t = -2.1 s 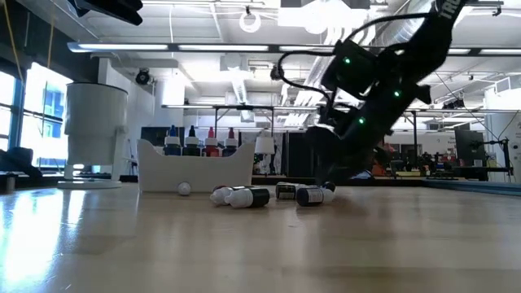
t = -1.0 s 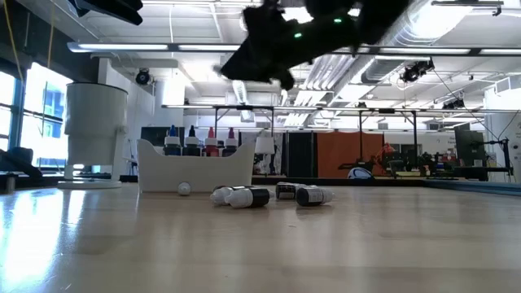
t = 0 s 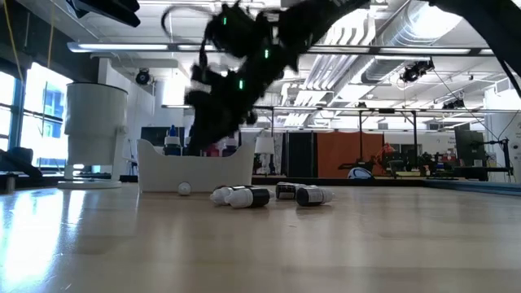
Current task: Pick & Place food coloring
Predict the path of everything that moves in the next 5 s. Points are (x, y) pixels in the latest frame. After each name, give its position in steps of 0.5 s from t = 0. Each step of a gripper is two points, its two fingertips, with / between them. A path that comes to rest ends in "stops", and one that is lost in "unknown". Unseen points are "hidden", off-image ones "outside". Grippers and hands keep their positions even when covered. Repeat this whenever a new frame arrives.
blue food coloring bottle: hidden hidden hidden hidden (333, 190) (344, 190) (383, 192) (404, 192) (416, 192) stops
robot's left gripper: (140, 21)/(140, 7) (136, 33)/(136, 18) (150, 81)/(152, 75) (165, 107)/(177, 102) (162, 113)/(173, 109) (162, 113)/(174, 108) (163, 113)/(175, 108) (163, 113)/(174, 108) (159, 116)/(170, 111) stops
robot's right gripper: (194, 145)/(201, 144) (267, 84)/(270, 86) (280, 161)/(286, 161) (282, 185)/(288, 184) (294, 187)/(294, 185) (341, 142)/(329, 141) (356, 199)/(340, 191) (340, 168)/(333, 164) (393, 165)/(381, 161) (419, 194)/(407, 188) (416, 206)/(409, 202)

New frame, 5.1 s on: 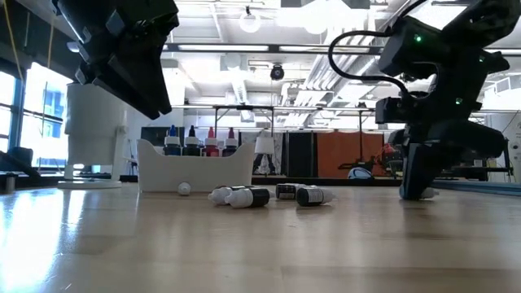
blue food coloring bottle: (418, 192) (295, 56) (212, 113) hidden hidden hidden hidden hidden hidden hidden hidden
white-capped food coloring bottle: (184, 189) (184, 189) (184, 189) (184, 189) (184, 189) (184, 189) (184, 189) (184, 189) (181, 189) (179, 188) (207, 131)
robot's left gripper: (159, 116)/(170, 111) (147, 117)/(155, 111) (140, 64)/(143, 57) (134, 65)/(137, 62) (139, 89)/(146, 88) (160, 157)/(178, 154) (180, 181)/(200, 178) (180, 180)/(199, 178) (174, 197)/(192, 197) (180, 195)/(187, 195) (219, 136)/(226, 136)
robot's right gripper: (412, 205)/(407, 202) (278, 55)/(279, 59) (193, 107)/(198, 107) (192, 152)/(199, 150) (242, 71)/(246, 67) (340, 62)/(348, 60) (342, 69)/(348, 68) (339, 65)/(345, 67) stops

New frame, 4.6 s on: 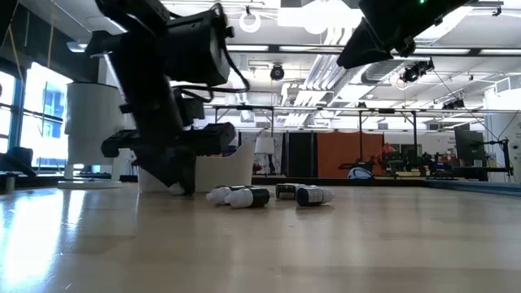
white-capped food coloring bottle: (179, 188) (214, 116) hidden hidden hidden hidden hidden hidden hidden hidden hidden
dark food coloring bottle with white cap: hidden hidden hidden hidden hidden hidden hidden (303, 190) (283, 160) (249, 111) hidden
robot's left gripper: (184, 192)/(192, 193) (217, 122)/(225, 123) (205, 154)/(212, 155) (212, 167)/(219, 169) (212, 168)/(219, 170) (228, 171)/(237, 174) (212, 126)/(223, 129) (169, 48)/(177, 45) (127, 51)/(135, 46) (123, 52)/(130, 50) (117, 54)/(123, 53)
robot's right gripper: (338, 64)/(344, 65) (337, 63)/(342, 65) (336, 63)/(341, 66) (336, 63)/(341, 66) (336, 63)/(340, 66) (336, 62)/(340, 66) (333, 87)/(335, 91) (300, 183)/(304, 182) (294, 199)/(297, 197) (257, 137)/(260, 138) (197, 130)/(201, 129)

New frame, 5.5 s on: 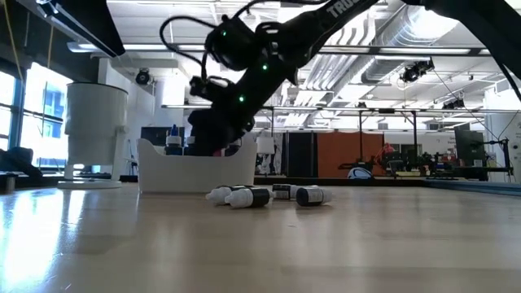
dark food coloring bottle with white label: (314, 196) (314, 196) (312, 196) (303, 195) (296, 195) (296, 195) (297, 195) (296, 194) (214, 117) (209, 142) hidden
dark red food coloring bottle: hidden hidden hidden hidden (307, 193) (307, 193) (333, 195) (339, 195) (331, 194) stops
robot's right gripper: (196, 158)/(202, 155) (241, 103)/(244, 102) (308, 152)/(302, 148) (321, 207)/(312, 202) (294, 178)/(288, 173) (293, 180)/(288, 177) (301, 202)/(296, 198) (295, 199)/(293, 198) (205, 77)/(208, 77) (211, 143)/(215, 140) (224, 81)/(229, 76)

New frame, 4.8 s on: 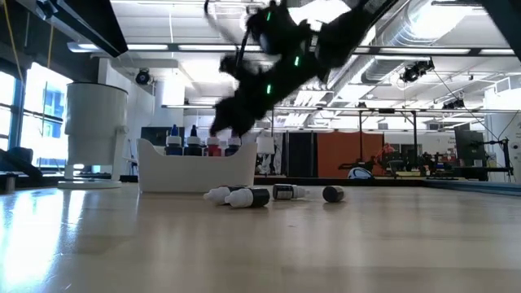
red food coloring bottle: hidden hidden hidden hidden hidden hidden (198, 195) (193, 195) (186, 195) (182, 195) (189, 138)
robot's left gripper: (120, 53)/(128, 50) (132, 63)/(141, 58) (193, 156)/(211, 153) (195, 190)/(217, 187) (211, 178)/(233, 173) (220, 170)/(243, 164) (209, 198)/(232, 194) (202, 203)/(224, 201) (185, 198)/(206, 199) (180, 203)/(190, 204) (184, 115)/(191, 117)
robot's right gripper: (211, 132)/(218, 127) (289, 61)/(293, 63) (316, 85)/(321, 84) (324, 78)/(327, 77) stops

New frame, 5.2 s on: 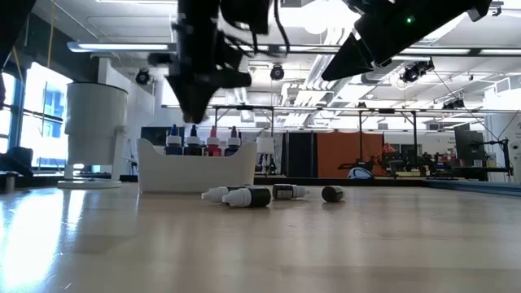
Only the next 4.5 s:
black-labelled food coloring bottle: (290, 192) (290, 192) (290, 192) (290, 192) (290, 192) (289, 192) (273, 175) (218, 109) hidden hidden
robot's left gripper: (190, 120)/(196, 123) (197, 168)/(203, 170) (209, 163)/(217, 169) (205, 91)/(211, 94) (143, 87)/(145, 89) (131, 161)/(131, 157) (129, 175)/(127, 172) stops
robot's right gripper: (323, 77)/(326, 78) (323, 77)/(326, 78) (323, 77)/(326, 78) (323, 81)/(320, 85) (299, 162)/(297, 160) (294, 196)/(292, 192) (280, 194)/(280, 193) (214, 124)/(216, 123) (191, 165)/(196, 161) (224, 115)/(225, 115)

